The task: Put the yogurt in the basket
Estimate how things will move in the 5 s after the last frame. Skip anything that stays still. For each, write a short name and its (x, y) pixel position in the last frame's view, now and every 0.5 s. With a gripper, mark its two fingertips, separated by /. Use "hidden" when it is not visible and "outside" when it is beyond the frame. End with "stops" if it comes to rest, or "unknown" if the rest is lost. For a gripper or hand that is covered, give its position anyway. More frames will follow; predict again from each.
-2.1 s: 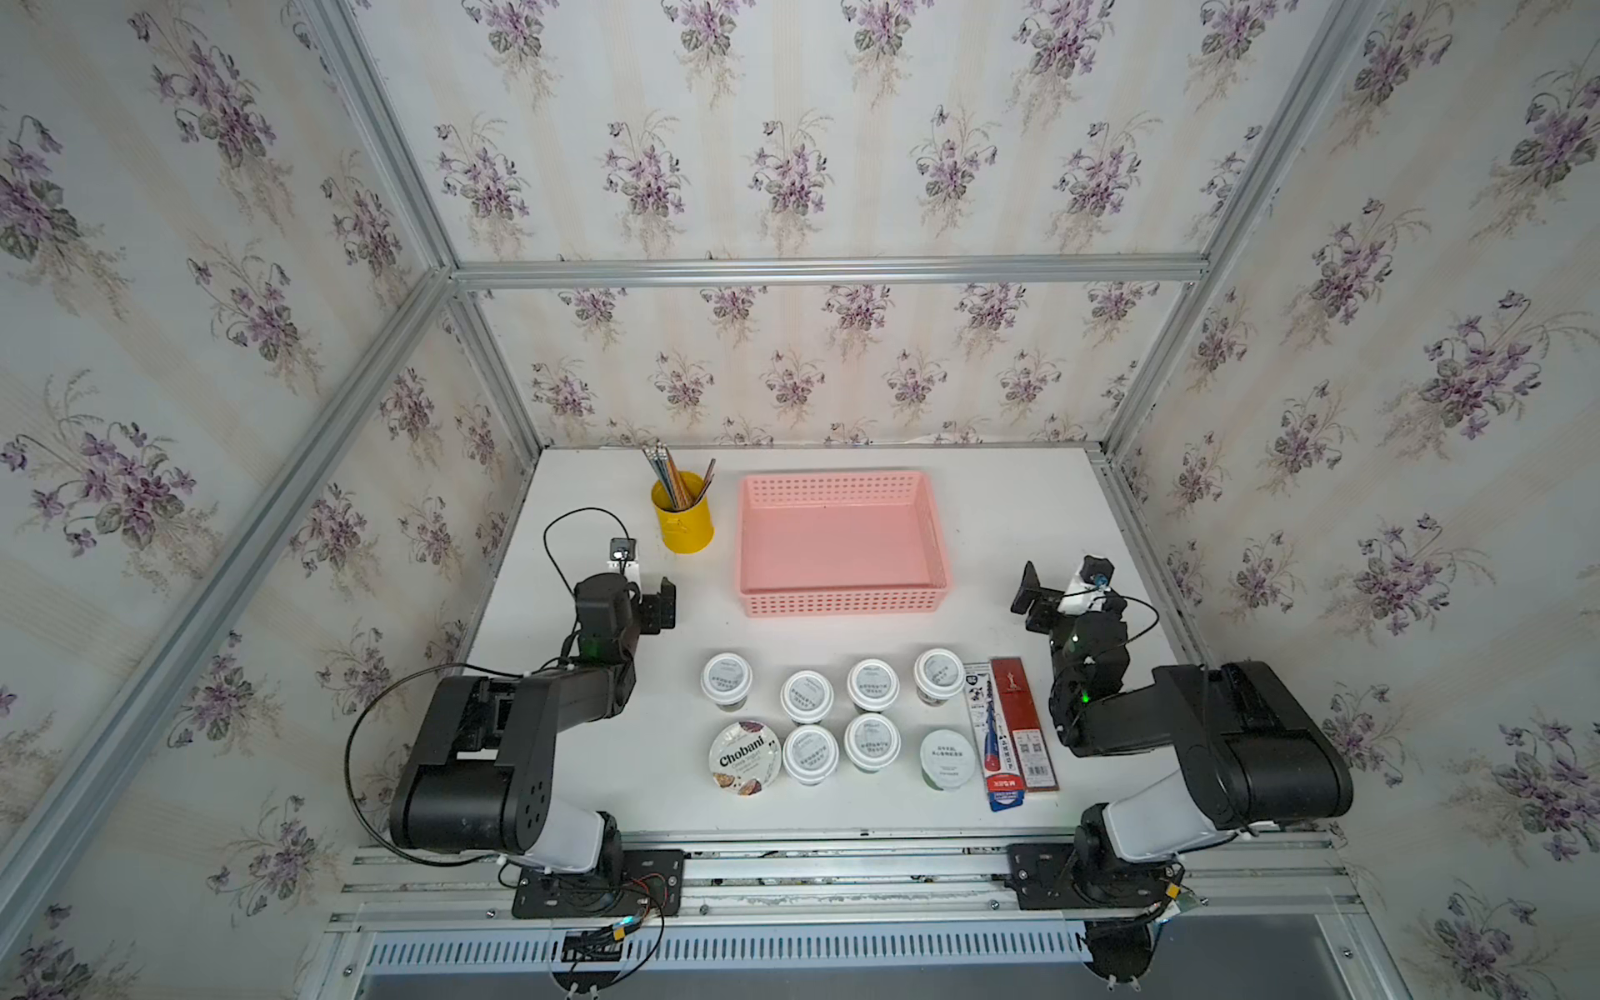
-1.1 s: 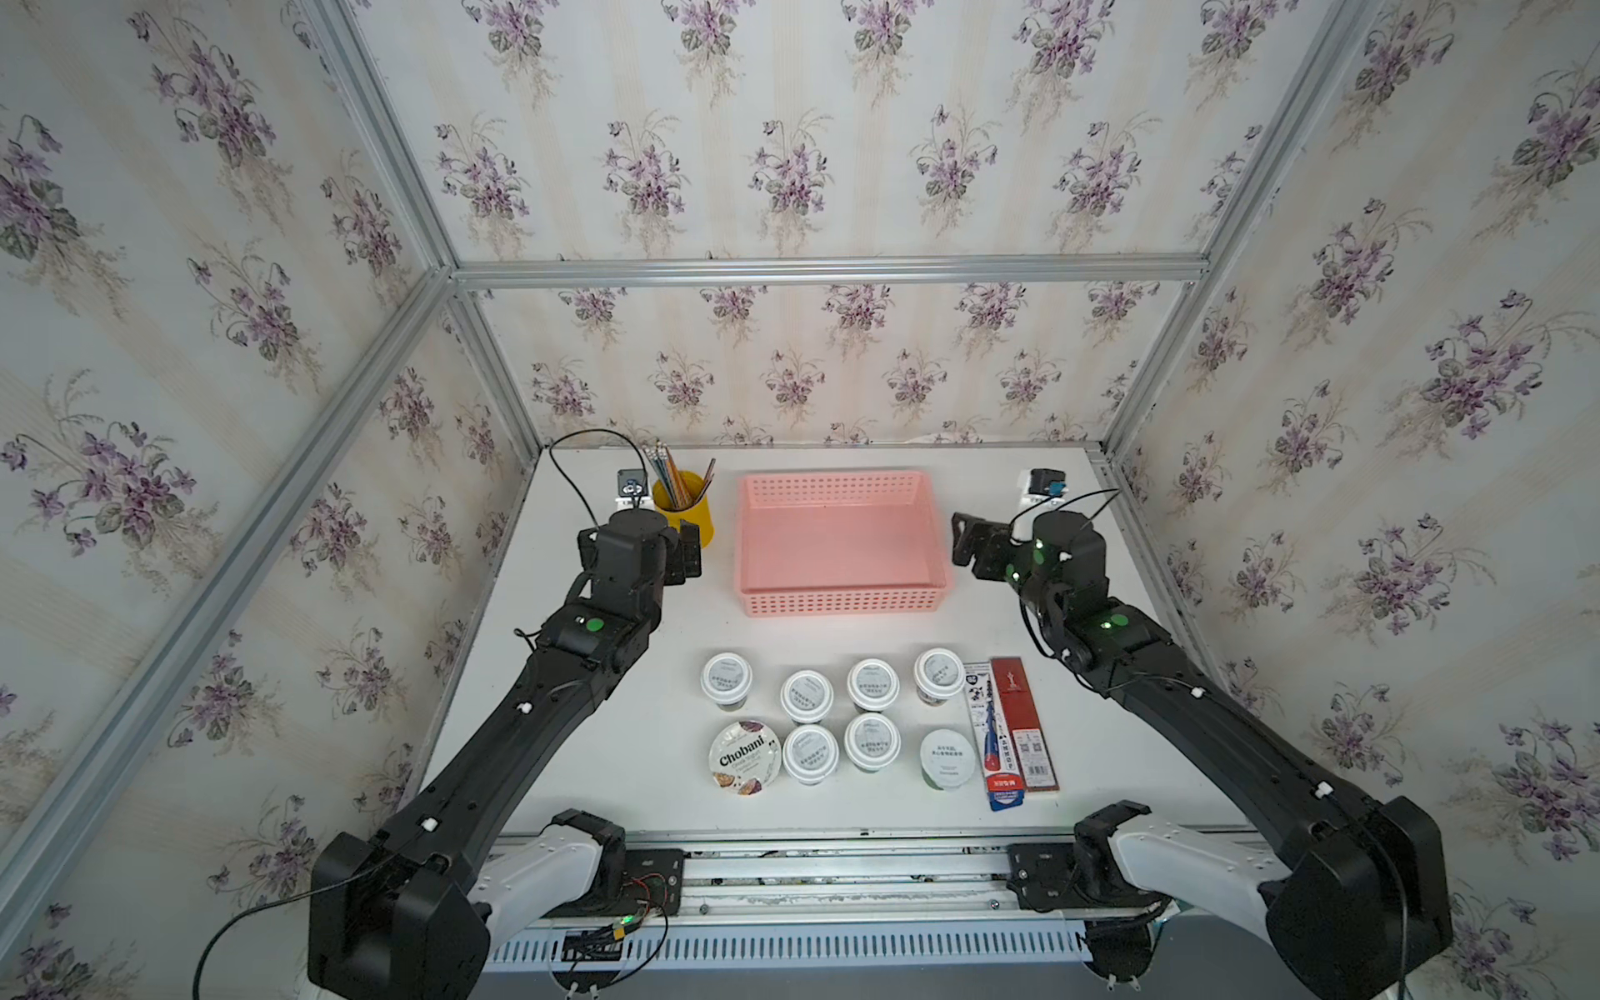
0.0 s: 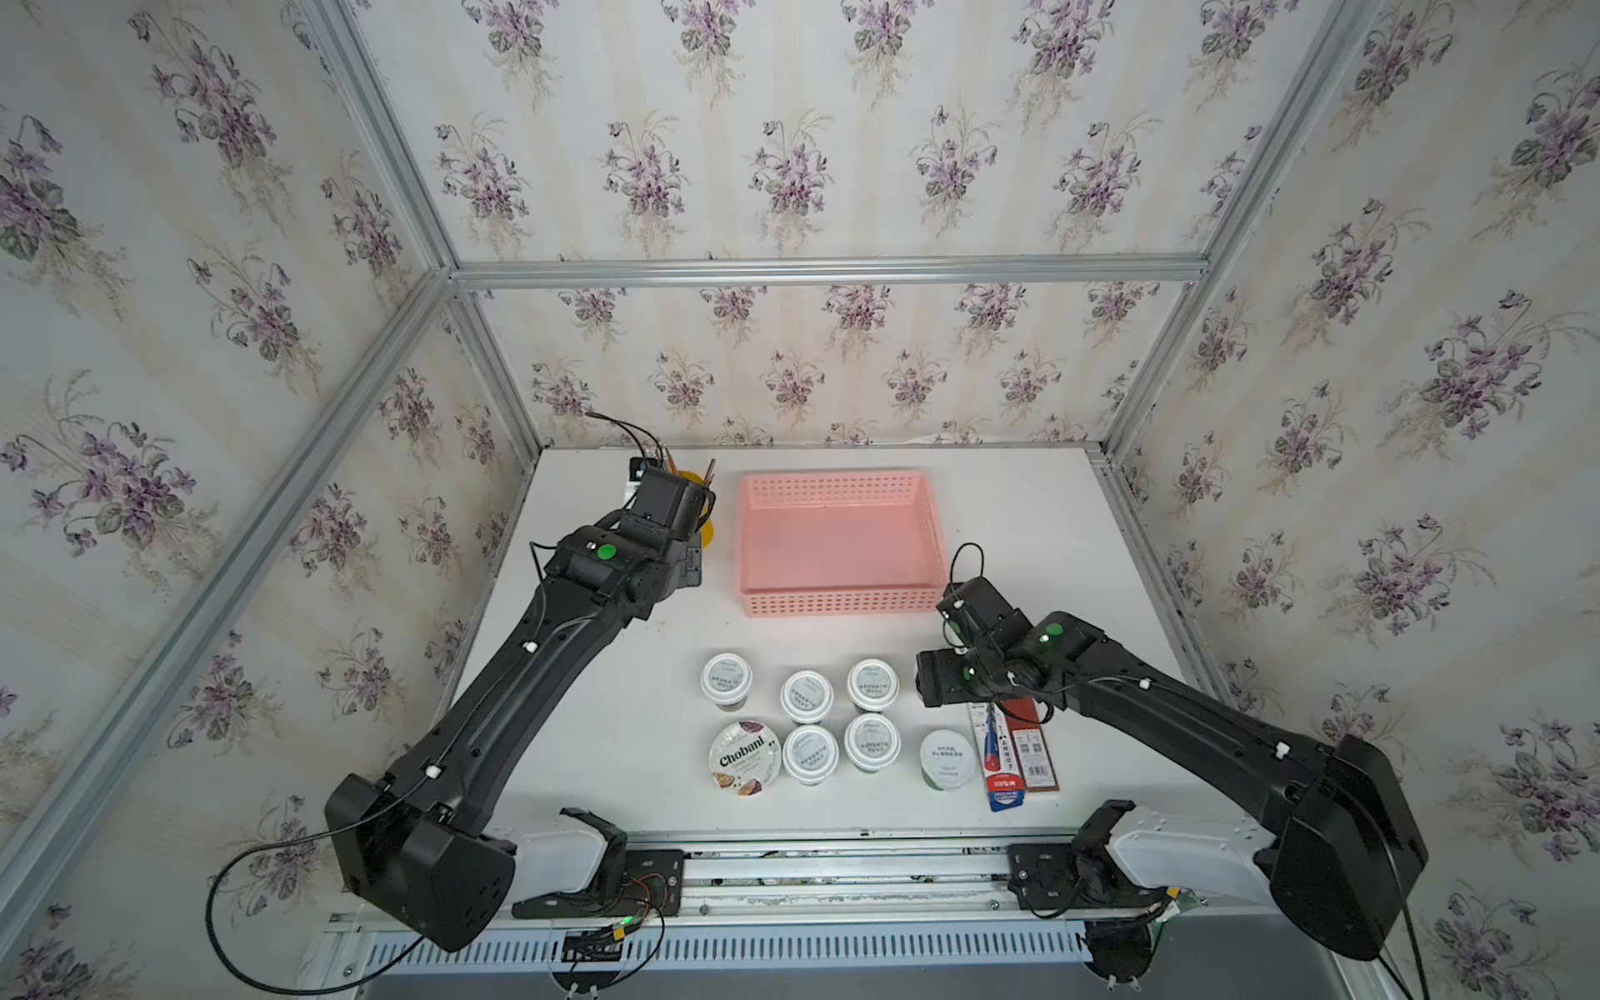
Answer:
robot's right gripper: (919, 685)/(974, 679) (915, 679)/(960, 673) (905, 665)/(957, 653) stops

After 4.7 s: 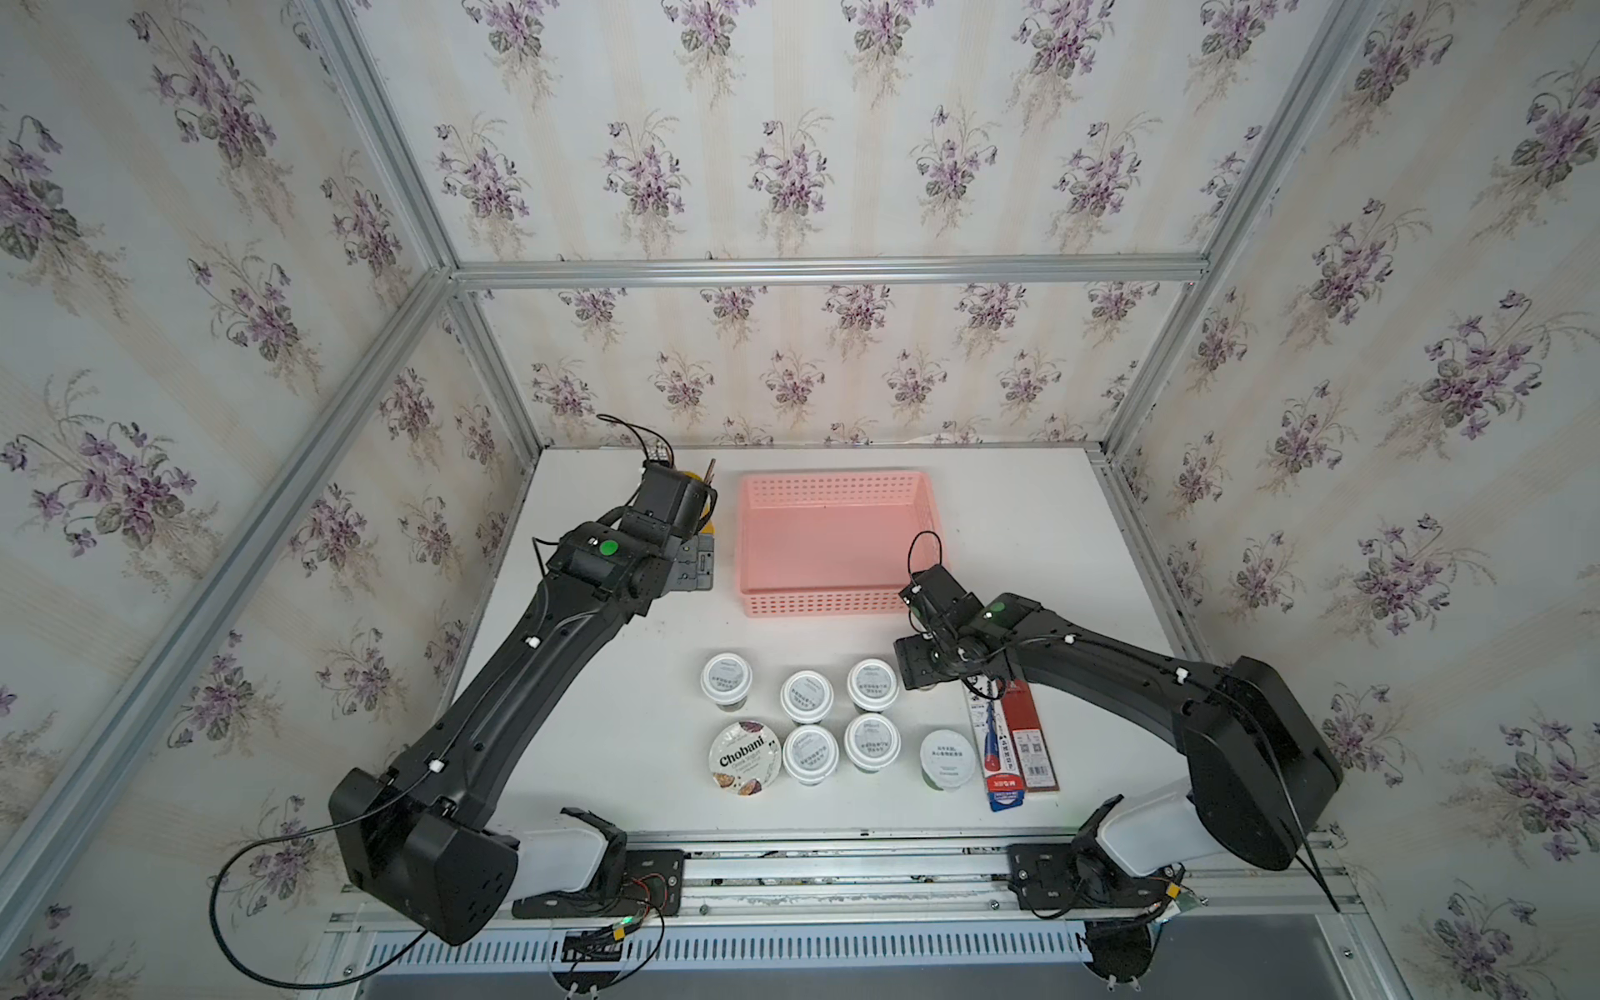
small white yogurt cup: (935, 675) (935, 665) (900, 583) (876, 527) (885, 512) stops
robot's left gripper: (621, 555)/(692, 555) (622, 554)/(693, 554) (626, 547)/(697, 548) (631, 544)/(701, 546) (637, 553)/(706, 556) (641, 551)/(709, 554) (641, 551)/(709, 555) (640, 550)/(709, 554) (640, 548)/(710, 551) (652, 558)/(721, 564) (653, 557)/(722, 564)
robot's right gripper: (904, 668)/(950, 657) (904, 654)/(948, 644) (872, 573)/(916, 562) (847, 510)/(886, 502) (867, 508)/(905, 501) (874, 511)/(912, 504) (874, 510)/(914, 502) (873, 503)/(919, 494) (866, 504)/(914, 495) (864, 640)/(912, 621) (863, 695)/(910, 673)

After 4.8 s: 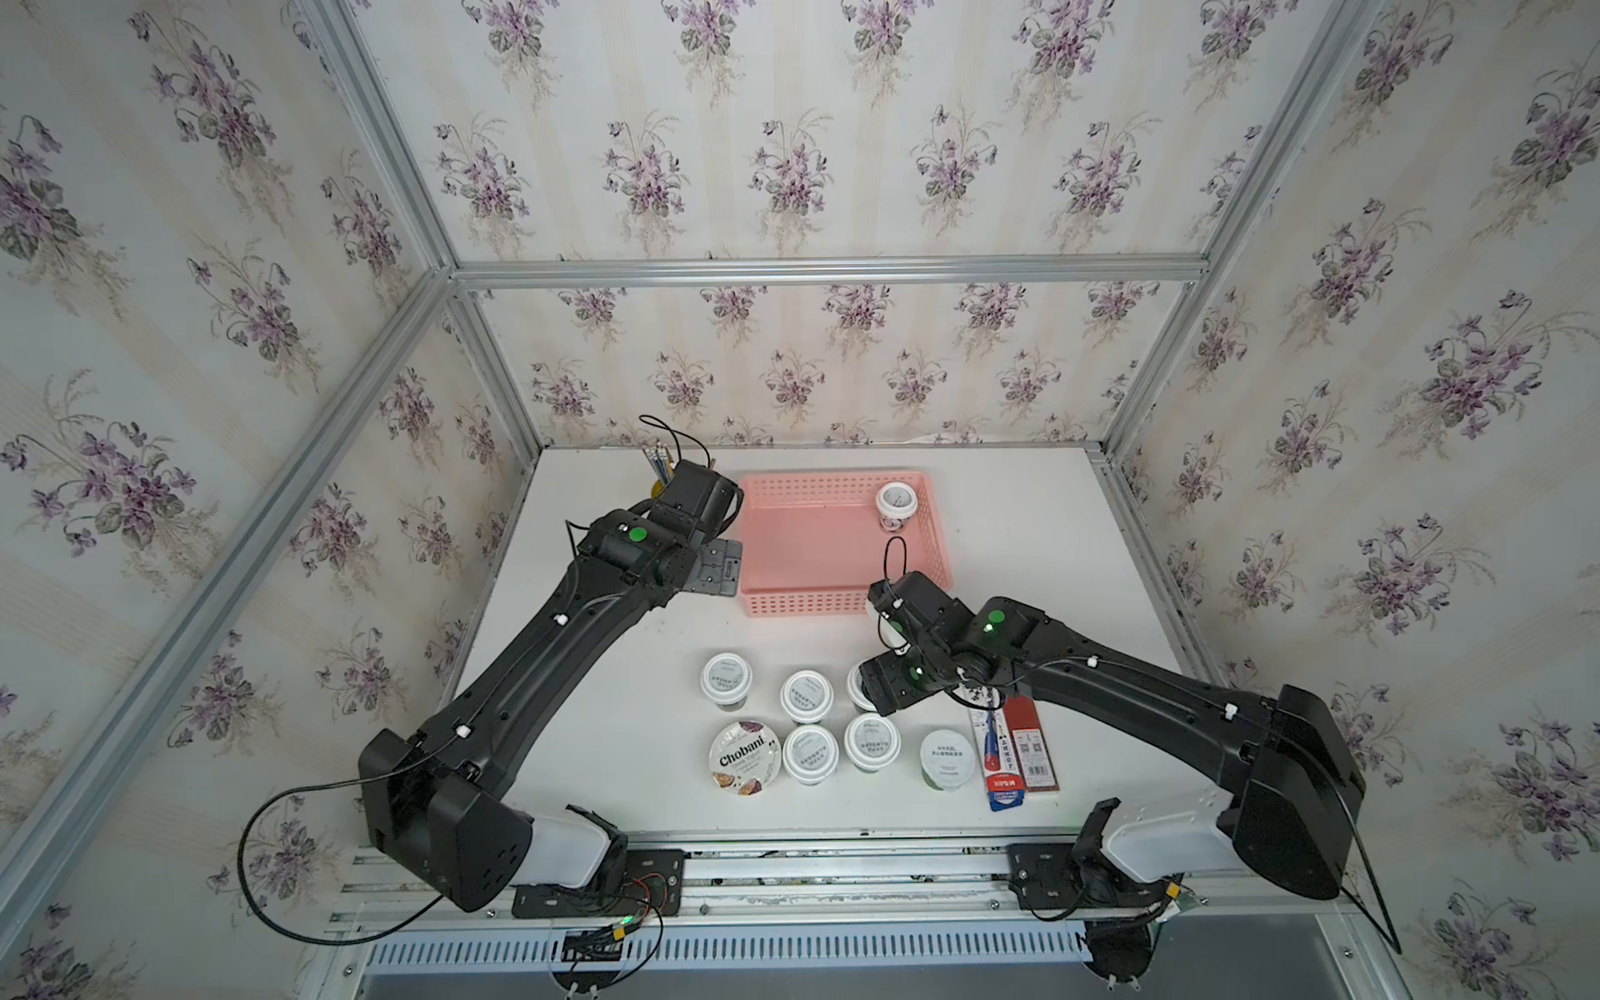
robot's right gripper: (866, 691)/(914, 668) (852, 693)/(899, 670) (856, 694)/(901, 671) (865, 688)/(909, 665) (852, 686)/(903, 662) (859, 692)/(908, 669) (859, 691)/(905, 670) (861, 690)/(905, 670) (857, 653)/(903, 633) (842, 571)/(887, 553) (854, 542)/(897, 529)

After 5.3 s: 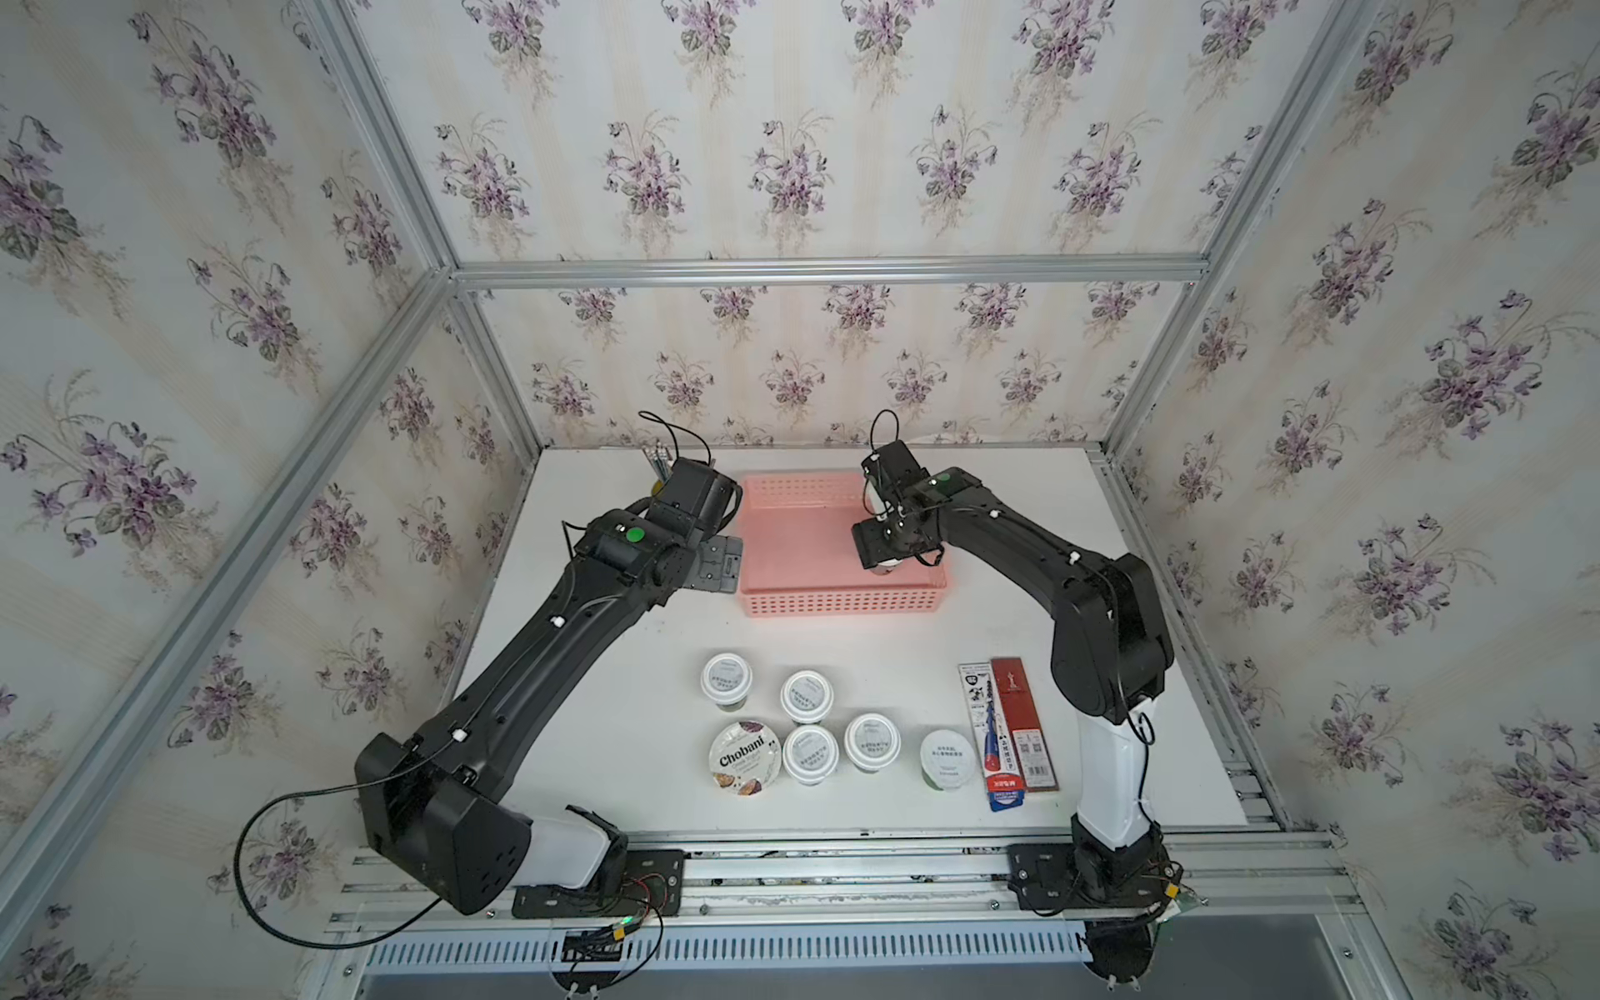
robot's right gripper: (862, 555)/(904, 543) (871, 549)/(912, 540) (867, 549)/(907, 540) (866, 547)/(907, 538) (874, 550)/(915, 540) (878, 549)/(920, 539) (878, 550)/(924, 538) (880, 542)/(923, 531) (884, 543)/(927, 531) (881, 535)/(925, 524) (835, 603)/(879, 583)

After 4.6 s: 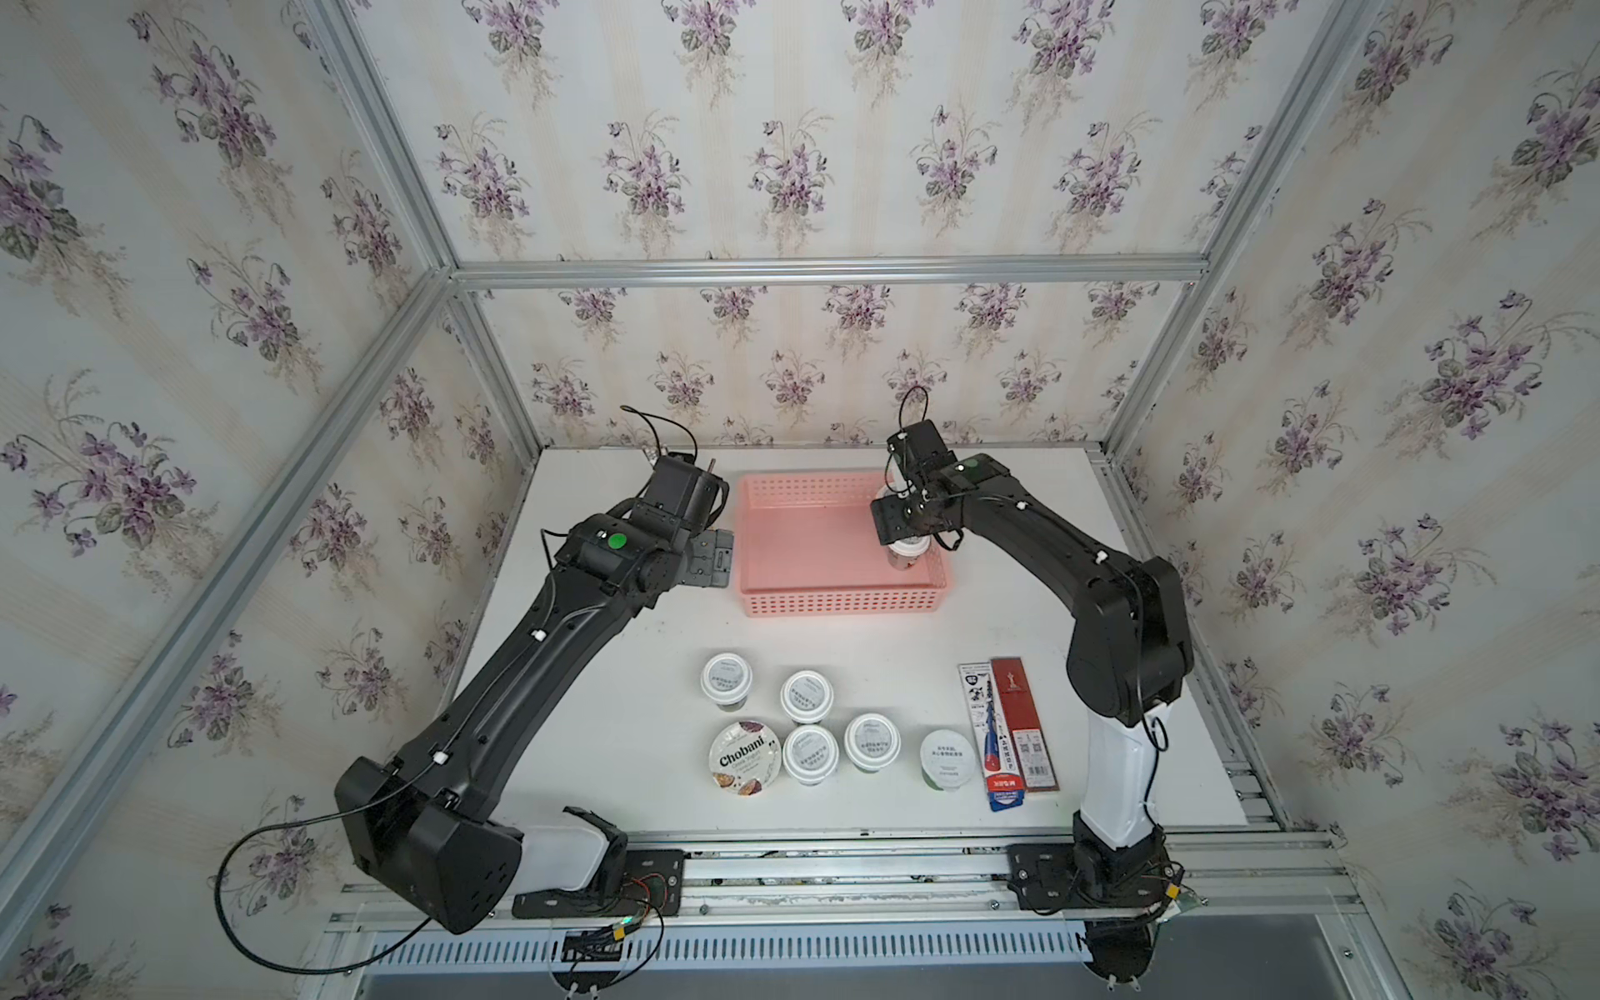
robot's right gripper: (878, 529)/(923, 519) (823, 631)/(867, 606) (793, 700)/(841, 663) (781, 709)/(826, 674) (792, 705)/(834, 672) stops

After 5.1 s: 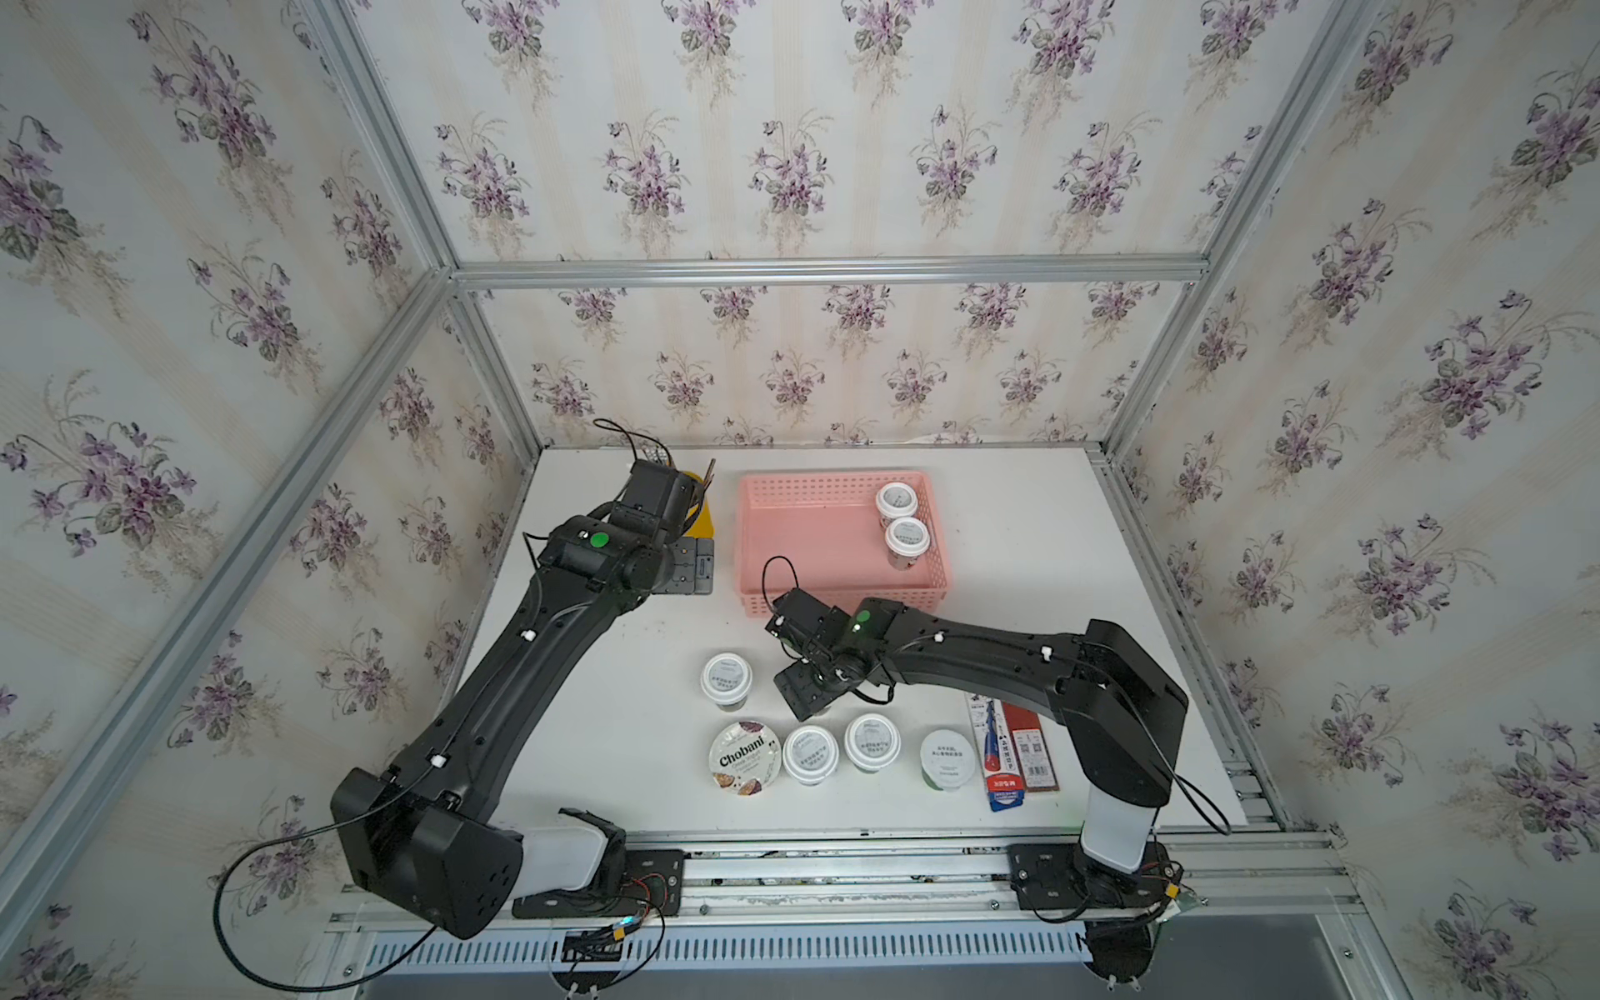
small white yogurt cup: hidden hidden hidden hidden hidden (901, 559) (881, 542) (860, 525) stops
robot's right gripper: (792, 697)/(837, 667) (798, 695)/(840, 666) (798, 691)/(840, 662) (804, 654)/(848, 627) (836, 569)/(884, 551) (879, 556)/(927, 543) (845, 528)/(890, 516) (819, 504)/(862, 491) (824, 511)/(865, 497) stops

